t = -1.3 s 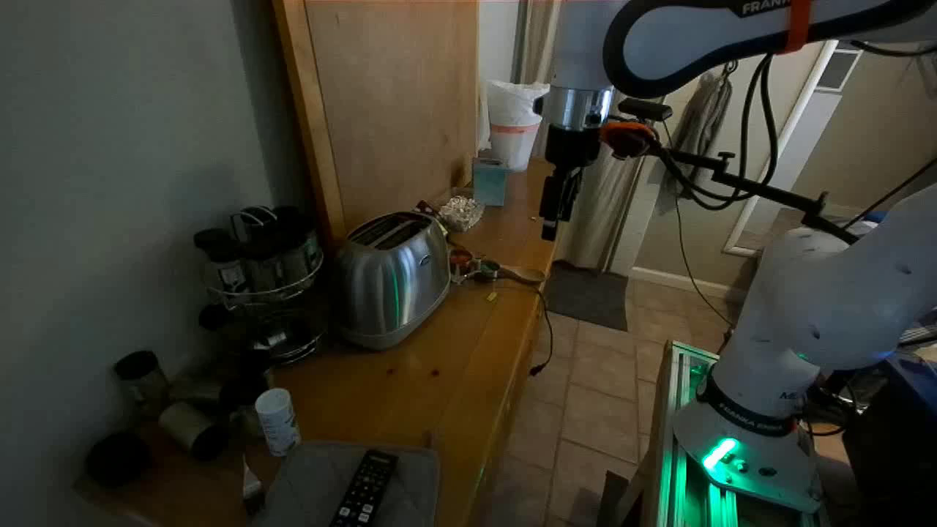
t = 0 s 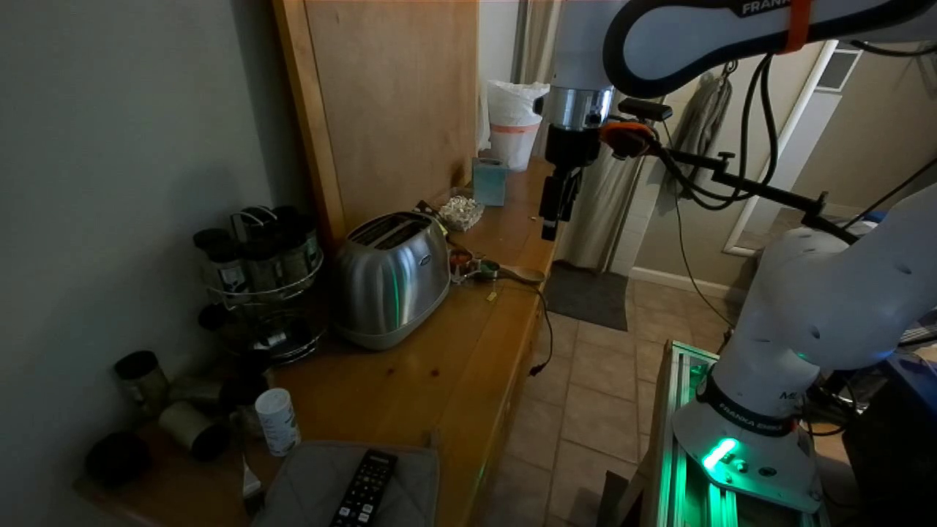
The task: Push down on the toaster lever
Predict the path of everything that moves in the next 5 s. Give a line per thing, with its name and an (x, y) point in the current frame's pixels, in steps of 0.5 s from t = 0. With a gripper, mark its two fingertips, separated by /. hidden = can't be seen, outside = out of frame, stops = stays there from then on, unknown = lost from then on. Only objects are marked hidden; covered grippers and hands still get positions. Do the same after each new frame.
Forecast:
gripper: (563, 220)/(548, 238) (557, 219)/(542, 237) (512, 204)/(496, 216) (479, 189)/(474, 192) (459, 190)/(459, 190) (449, 199)/(449, 199) (438, 211)/(438, 211) (437, 210)/(437, 211) (435, 215)/(435, 215) (434, 217)/(434, 217) (425, 216)/(425, 216)

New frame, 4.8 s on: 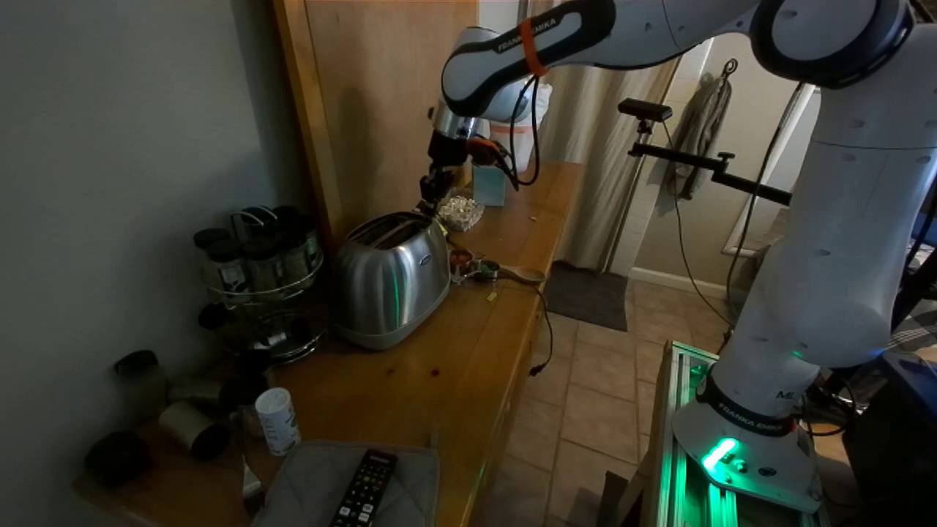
gripper: (429, 216)/(429, 216) (423, 218)/(423, 218) (429, 219)/(428, 219) (435, 226)/(435, 226) (435, 233)/(435, 233) (436, 239)/(436, 240) (444, 256)/(443, 256) (432, 238)/(432, 238) (436, 211)/(436, 211) (437, 207)/(433, 207) (442, 187)/(427, 184)

